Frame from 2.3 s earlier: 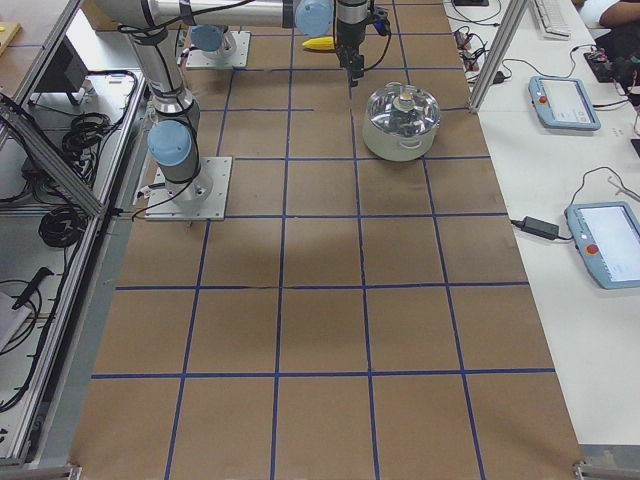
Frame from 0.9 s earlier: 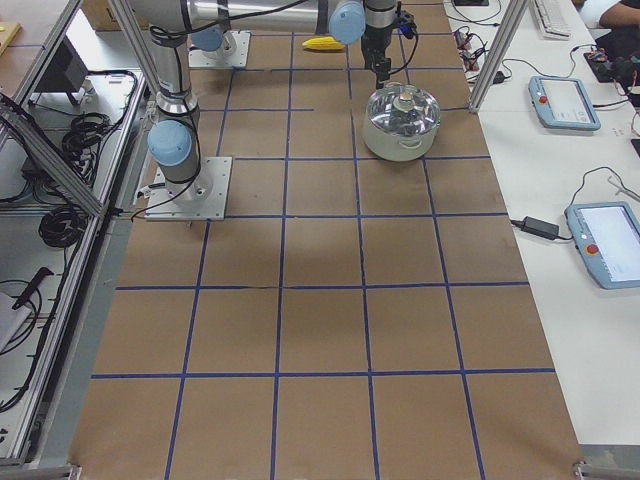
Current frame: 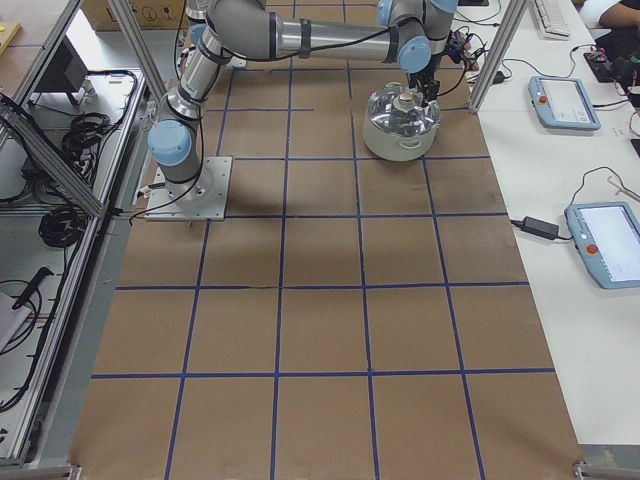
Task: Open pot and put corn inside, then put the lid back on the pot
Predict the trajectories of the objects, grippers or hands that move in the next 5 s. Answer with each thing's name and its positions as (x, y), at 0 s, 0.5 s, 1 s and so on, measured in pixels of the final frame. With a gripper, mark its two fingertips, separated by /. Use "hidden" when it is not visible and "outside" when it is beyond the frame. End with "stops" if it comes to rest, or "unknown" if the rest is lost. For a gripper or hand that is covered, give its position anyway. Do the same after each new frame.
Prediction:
glass pot lid: (403, 109) (403, 109) (403, 109) (403, 109) (402, 108) (396, 93) (380, 89) (362, 88) (347, 86) (348, 89) (349, 92)
robot's left gripper: outside outside outside outside outside outside outside outside/(332, 10) (333, 25)/(328, 35) (334, 40)/(329, 49) (335, 40)/(333, 45)
robot's right gripper: (412, 89)/(423, 106) (405, 87)/(416, 104) (402, 90)/(413, 107) (397, 94)/(405, 108) (396, 95)/(401, 105) (390, 82)/(396, 92) (369, 60)/(374, 71) (344, 64)/(349, 75) (339, 72)/(344, 83) stops

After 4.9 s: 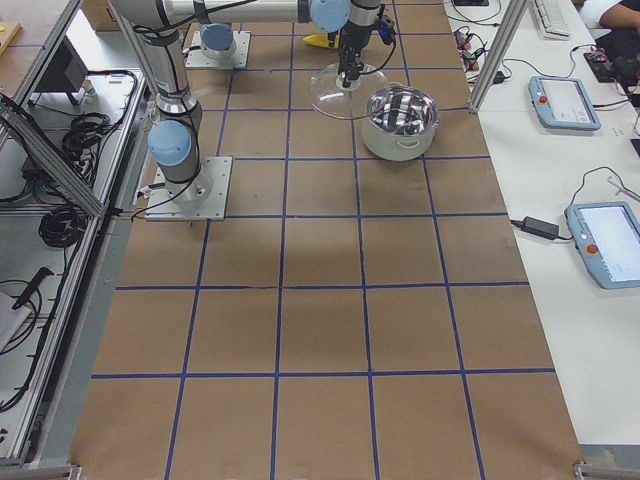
glass pot lid: (349, 91) (349, 93) (350, 93) (350, 94) (348, 95) (348, 96) (361, 97) (375, 97) (387, 99) (395, 104) (399, 104)
yellow corn cob: (325, 41) (338, 38) (368, 44) (388, 57) (401, 76) (411, 94) (407, 103) (403, 111) (400, 118) stops
robot's left gripper: (334, 42)/(331, 47) (346, 36)/(345, 41) (375, 41)/(375, 45) (406, 54)/(407, 58) (420, 75)/(421, 79) (420, 90)/(421, 97) (419, 80)/(421, 94) (411, 54)/(412, 68) (381, 13)/(382, 26) outside outside
robot's right gripper: (341, 76)/(345, 87) (341, 77)/(345, 88) (343, 76)/(347, 87) (340, 79)/(344, 90) (339, 81)/(343, 92) (338, 81)/(343, 92) (339, 81)/(343, 92) (359, 81)/(364, 92) (381, 86)/(386, 97) (388, 91)/(393, 101) (393, 91)/(398, 101)

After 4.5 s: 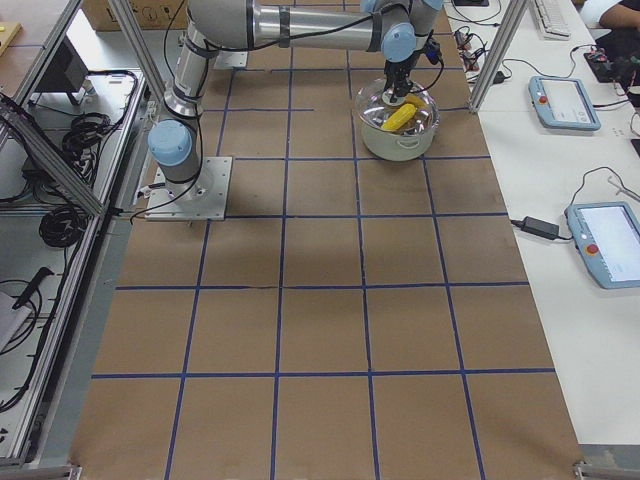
robot's right gripper: (387, 91)/(392, 101) (393, 91)/(398, 101) (397, 91)/(403, 101) (399, 91)/(404, 101) stops

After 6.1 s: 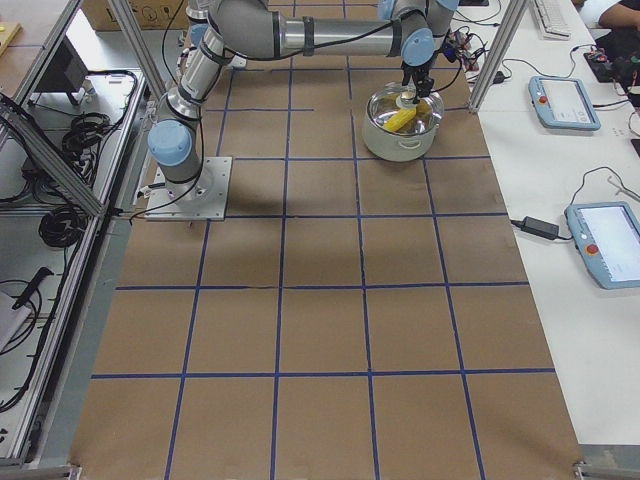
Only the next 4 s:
robot's right gripper: (404, 86)/(414, 103) (408, 69)/(420, 84) (405, 71)/(417, 86) (405, 74)/(416, 90) (401, 80)/(412, 96) (401, 79)/(412, 95) (408, 71)/(419, 87) (391, 62)/(401, 78) (370, 59)/(378, 75)

